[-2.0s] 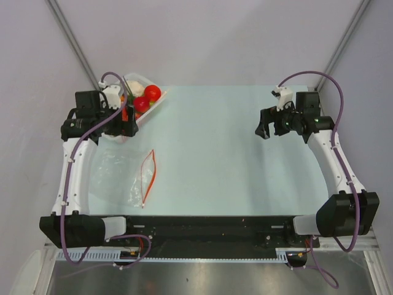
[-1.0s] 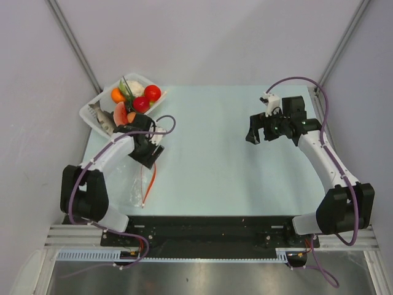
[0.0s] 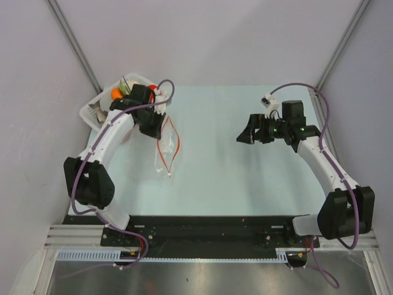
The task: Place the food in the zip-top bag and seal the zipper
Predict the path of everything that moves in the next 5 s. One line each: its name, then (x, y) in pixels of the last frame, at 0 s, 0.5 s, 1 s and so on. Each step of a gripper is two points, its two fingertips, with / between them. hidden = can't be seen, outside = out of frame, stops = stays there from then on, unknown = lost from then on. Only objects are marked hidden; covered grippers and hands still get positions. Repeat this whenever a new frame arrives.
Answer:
clear zip-top bag with orange zipper: (154, 149) (185, 129) (196, 125) (215, 123) (234, 117) (229, 121) (222, 127) (227, 126) (245, 129) (223, 139) (219, 142)
robot's left gripper: (161, 139)/(161, 139) (188, 117)/(188, 117) (194, 111)/(194, 111) (197, 112)/(197, 112) (174, 75)/(190, 85) (174, 91)/(184, 97) (199, 119)/(208, 120) (206, 116)/(206, 116) (234, 128)/(234, 128) (199, 136)/(199, 136) (184, 123)/(198, 130)
robot's right gripper: (237, 139)/(251, 138) (218, 123)/(230, 119) (208, 122)/(218, 119) (220, 116)/(220, 116) (240, 111)/(240, 111) (237, 111)/(237, 111) (212, 115)/(212, 115) (232, 106)/(232, 106) (242, 108)/(242, 108) (238, 125)/(238, 125) (229, 130)/(229, 130)

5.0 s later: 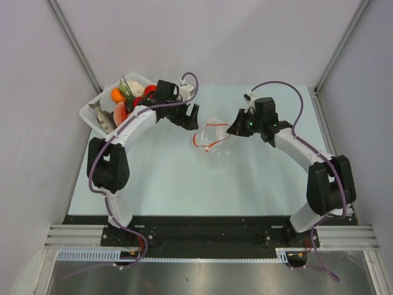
clear zip-top bag with orange zipper: (219, 143) (219, 142) (219, 142) (219, 142) (219, 142) (219, 142) (216, 139) (207, 133) (205, 133) (204, 132) (202, 134)
green onion: (130, 93) hidden (130, 93) hidden (130, 88) (129, 86) (138, 85) (176, 97) (200, 107) (203, 121) (197, 131)
red apple: (141, 104) (141, 104) (142, 105) (141, 105) (133, 104) (133, 104) (142, 106) stops
robot's left gripper: (183, 120)/(197, 127) (157, 76)/(168, 84) (164, 89)/(169, 94) (162, 91)/(163, 91) (146, 78)/(147, 78) (143, 64)/(143, 64) (141, 52)/(141, 53) (190, 79)/(190, 80) (223, 118)/(224, 119) (218, 144)/(219, 145) (215, 139)/(215, 140)
robot's right gripper: (228, 131)/(228, 131) (226, 130)/(226, 130) (226, 131)/(226, 131) (226, 130)/(226, 130) (225, 131)/(225, 131) (224, 131)/(224, 131) (220, 128)/(220, 128) (215, 118)/(215, 118) (217, 124)/(217, 124) (217, 122)/(217, 122) (215, 124)/(215, 124)

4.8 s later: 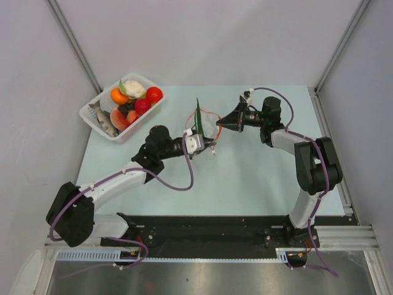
clear zip-top bag with orange zipper: (203, 132) (198, 137) (201, 137) (206, 136) (215, 132) (220, 130) (220, 130) (219, 130) (211, 127) (206, 125) (207, 125)
green onion: (200, 124) (191, 142) (198, 147) (206, 146) (215, 136) (223, 133) (223, 135) (223, 136) (214, 131) (206, 131) (207, 131)
red tomato: (154, 95) (154, 95) (154, 95) hidden (154, 95) (154, 95) (154, 95) (154, 93) (156, 77) (188, 98) (205, 123)
robot's left gripper: (216, 141)/(216, 142) (209, 139)/(209, 140) (207, 147)/(208, 149) (205, 120)/(212, 141) (159, 78)/(176, 87) (148, 75)/(165, 79) (148, 90)/(165, 93) (147, 96)/(160, 98) (145, 73)/(159, 75) (192, 104)/(201, 113) (200, 119)/(212, 128)
robot's right gripper: (216, 123)/(216, 123) (213, 127)/(213, 127) (210, 120)/(210, 120) (213, 119)/(213, 119) (226, 115)/(226, 115) (231, 115)/(231, 115) (229, 114)/(229, 114) (229, 113)/(229, 113) (219, 112)/(219, 112) (214, 105)/(214, 105) (216, 105)/(216, 105)

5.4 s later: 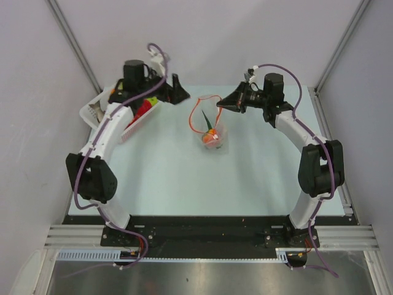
clear zip-top bag with orange zipper: (209, 124) (211, 124) (211, 124) (211, 125) (211, 126) (210, 125) (205, 124) (201, 124) (202, 125) stops
green onion: (209, 129) (210, 129) (211, 130) (210, 130) (210, 130) (210, 130) (205, 131) (201, 133) (204, 134) stops
red tomato: (211, 138) (212, 138) (212, 139) (212, 139) (212, 139) (212, 139) (206, 138) (201, 138) (205, 140) (209, 141) (209, 141)
white cauliflower: (133, 89) (133, 89) (133, 89) (133, 89) (133, 88) (130, 73) (167, 91) (198, 110) (199, 120) (199, 129) (199, 129)
robot's left gripper: (174, 90)/(189, 95) (124, 81)/(139, 73) (126, 96)/(137, 83) (129, 102)/(139, 89) (132, 91)/(136, 85) (127, 80)/(133, 75) (162, 90)/(169, 92) (190, 117)/(195, 121) (187, 136)/(187, 136) (187, 133)/(190, 135) (153, 96)/(169, 96)
robot's right gripper: (218, 104)/(218, 104) (220, 105)/(220, 105) (220, 104)/(220, 104) (219, 106)/(219, 106) (219, 108)/(219, 108) (218, 107)/(218, 107) (204, 107)/(204, 107) (206, 105)/(206, 105) (205, 106)/(205, 106) (205, 107)/(205, 107) (207, 109)/(207, 109)

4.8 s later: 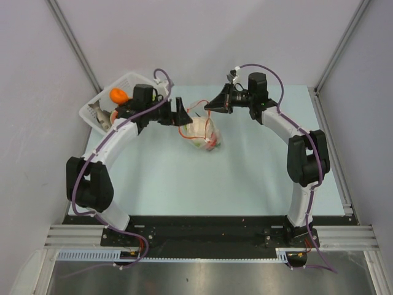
clear zip-top bag with orange zipper: (201, 127) (201, 128) (202, 128) (203, 128) (205, 127) (209, 127) (212, 125) (213, 125) (211, 125) (198, 130) (198, 135)
green onion: (206, 135) (206, 135) (207, 135) (208, 135) (210, 136) (216, 134) (219, 132) (219, 132) (217, 135) (193, 151) (198, 154)
red tomato: (209, 141) (209, 141) (209, 140) (210, 140) (212, 141) (219, 136) (223, 134) (223, 135) (219, 138) (193, 150) (196, 154)
white cauliflower: (199, 130) (198, 129) (198, 129) (199, 129) (201, 129) (207, 129) (208, 126) (208, 126) (204, 128) (185, 135) (189, 139)
red apple: hidden (142, 105) (141, 106) (155, 111) (194, 127) (211, 131) (217, 129) (216, 129) (218, 133) (205, 139) (205, 138)
robot's left gripper: (177, 119)/(191, 120) (124, 90)/(142, 87) (135, 108)/(150, 105) (134, 98)/(147, 96) (196, 121)/(206, 129) (206, 132)/(215, 135) (193, 124)/(206, 127) (187, 132)/(198, 132) (196, 133)/(196, 133) (188, 131)/(188, 131) (139, 109)/(154, 105)
robot's right gripper: (205, 108)/(205, 108) (209, 110)/(209, 110) (211, 109)/(211, 109) (210, 110)/(210, 110) (210, 109)/(210, 109) (211, 108)/(211, 108) (213, 106)/(213, 106) (214, 105)/(214, 105) (215, 108)/(215, 108) (216, 113)/(216, 113) (210, 116)/(210, 116)

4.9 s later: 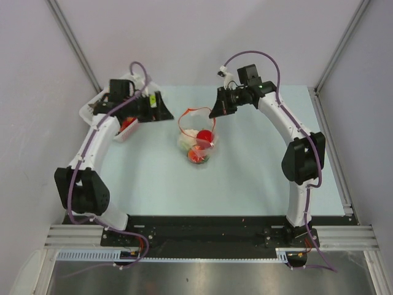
watermelon slice: (119, 122) (119, 122) (119, 122) (116, 118) (108, 110) (165, 111) (192, 126) (197, 139) stops
robot's left gripper: (158, 119)/(173, 118) (103, 116)/(120, 114) (108, 114)/(120, 117) (110, 113)/(113, 114) (92, 104)/(96, 105) (155, 100)/(159, 101) (184, 116)/(187, 120) (182, 116)/(184, 120) (189, 123)/(192, 141) (168, 124)/(171, 141) (180, 128)/(177, 144)
robot's right gripper: (210, 117)/(210, 117) (210, 116)/(210, 116) (209, 118)/(209, 118) (209, 118)/(209, 118) (208, 117)/(208, 117) (205, 119)/(205, 119) (204, 122)/(204, 122) stops

